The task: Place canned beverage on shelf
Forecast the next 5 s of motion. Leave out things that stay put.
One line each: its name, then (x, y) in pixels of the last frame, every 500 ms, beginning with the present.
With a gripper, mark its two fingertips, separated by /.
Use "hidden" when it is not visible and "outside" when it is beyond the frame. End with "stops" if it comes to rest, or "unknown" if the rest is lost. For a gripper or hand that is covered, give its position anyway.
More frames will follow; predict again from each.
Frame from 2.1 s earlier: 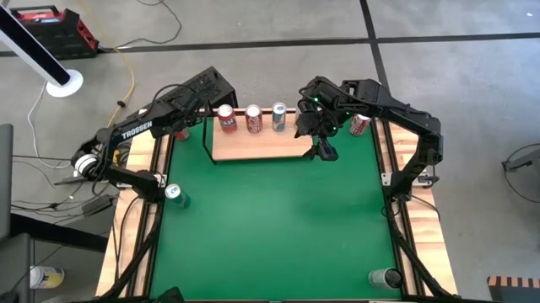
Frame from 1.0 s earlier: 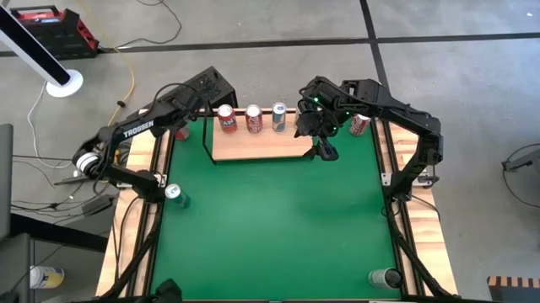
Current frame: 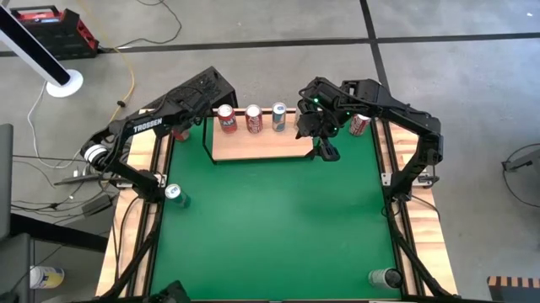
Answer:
red Fanta can: (178, 127) (185, 116) (191, 104) (233, 137) (248, 179) (252, 203) (256, 223) (259, 230) stops
robot's left gripper: (169, 126)/(182, 121) (165, 118)/(179, 113) (178, 100)/(192, 99) (225, 121)/(231, 133) (250, 166)/(246, 183) (258, 190)/(249, 205) (265, 212)/(256, 228) (267, 225)/(256, 239) (265, 222)/(251, 239) (250, 210)/(240, 229) (237, 215)/(234, 230)
robot's right gripper: (304, 158)/(297, 139) (303, 157)/(296, 138) (299, 155)/(292, 136) (296, 154)/(294, 136) (296, 170)/(296, 151) (304, 204)/(304, 186) (306, 219)/(303, 202) (290, 220)/(288, 205) (290, 226)/(288, 210) (288, 223)/(284, 204) (283, 228)/(278, 212)

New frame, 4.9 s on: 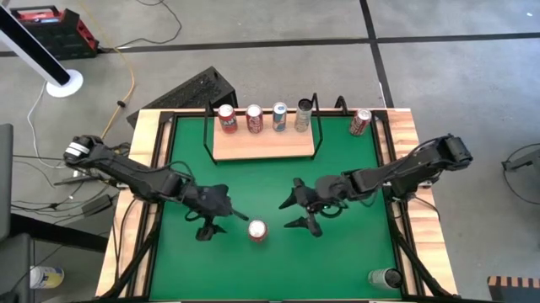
red Fanta can: (257, 231) (257, 231) (257, 231) (259, 229) (261, 226) (264, 224) (265, 223) (266, 222) (269, 220) (272, 217) (272, 215)
robot's left gripper: (233, 216)/(228, 232) (235, 233)/(235, 234) (246, 242)/(246, 242) (248, 240)/(248, 240) (254, 227)/(254, 227) (249, 229)/(249, 229) (255, 236)/(255, 236) (259, 232)/(259, 232) (263, 223)/(263, 223) (258, 218)/(258, 218) (228, 189)/(228, 189)
robot's right gripper: (284, 227)/(279, 209) (280, 224)/(278, 220) (278, 227)/(278, 227) (276, 224)/(276, 224) (276, 223)/(276, 223) (282, 225)/(281, 225) (281, 226)/(281, 226) (284, 229)/(284, 229) (295, 218)/(295, 218) (281, 208)/(280, 204) (272, 211)/(271, 196)

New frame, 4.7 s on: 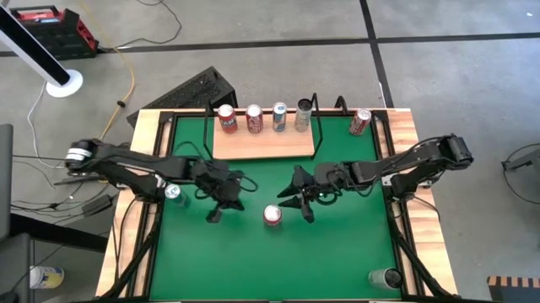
red Fanta can: (273, 215) (272, 215) (272, 215) (272, 215) (273, 215) (273, 215) (273, 215) (273, 215) (273, 215) (270, 209) (258, 182)
robot's left gripper: (245, 210)/(245, 210) (221, 182)/(221, 182) (213, 185)/(213, 185) (213, 185)/(213, 185) (214, 179)/(214, 179) (214, 178)/(214, 178) (213, 181)/(213, 181) (212, 183)/(212, 183) (211, 184)/(211, 184) (211, 183)/(211, 183) (198, 176)/(198, 176)
robot's right gripper: (278, 205)/(277, 197) (265, 214)/(265, 198) (262, 215)/(264, 199) (260, 205)/(263, 191) (268, 198)/(270, 181) (273, 208)/(274, 184) (272, 226)/(272, 203) (270, 225)/(271, 202) (271, 225)/(272, 202) (270, 220)/(272, 202) (250, 187)/(253, 168)

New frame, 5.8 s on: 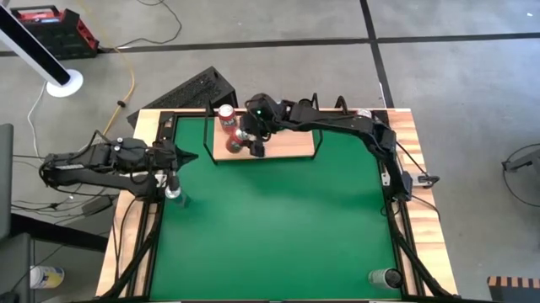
robot's right gripper: (238, 144)/(239, 127) (244, 150)/(244, 134) (245, 149)/(246, 133) (247, 149)/(247, 131) (244, 145)/(245, 125) (268, 150)/(268, 136) (255, 148)/(255, 147) (250, 145)/(250, 145) (250, 139)/(250, 138) (246, 133)/(246, 133) (250, 145)/(250, 144)

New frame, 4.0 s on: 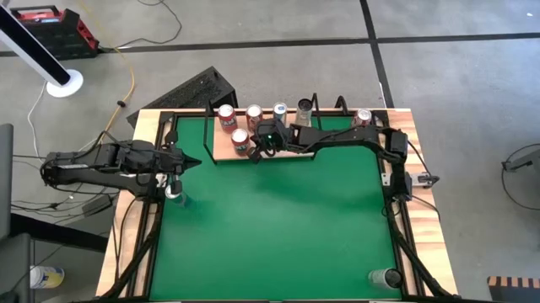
red Fanta can: (240, 142) (239, 143) (238, 143) (238, 143) (236, 143) (227, 144) (224, 145) (224, 145) (225, 145) (226, 142) (227, 140)
robot's left gripper: (203, 162)/(203, 162) (203, 162)/(203, 162) (203, 162)/(203, 162) (203, 163)/(203, 163) (203, 163)/(203, 163) (203, 164)/(203, 164) (209, 166)/(209, 166) (224, 157)/(224, 157) (228, 154)/(228, 154) (225, 147)/(225, 147) (227, 143)/(227, 143)
robot's right gripper: (250, 139)/(250, 138) (246, 133)/(246, 133) (250, 145)/(250, 144) (250, 137)/(250, 137) (248, 136)/(248, 136) (233, 134)/(234, 134) (244, 131)/(244, 131) (264, 114)/(264, 113) (270, 117)/(271, 116) (271, 113)/(272, 113) (272, 110)/(272, 110)

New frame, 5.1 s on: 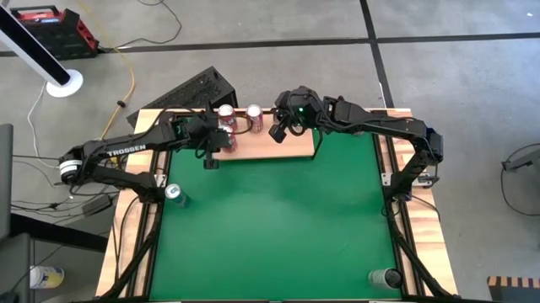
robot's left gripper: (227, 142)/(227, 142) (232, 145)/(232, 145) (212, 146)/(212, 146) (214, 170)/(214, 170) (214, 169)/(214, 169) (216, 154)/(216, 154) stops
robot's right gripper: (272, 110)/(272, 110) (270, 114)/(270, 114) (271, 177)/(272, 176) (311, 180)/(311, 180) (358, 113)/(359, 113) (362, 104)/(370, 103) (357, 107)/(376, 108) (359, 108)/(376, 112) (355, 112)/(372, 117) (354, 115)/(370, 119) (354, 117)/(369, 120)

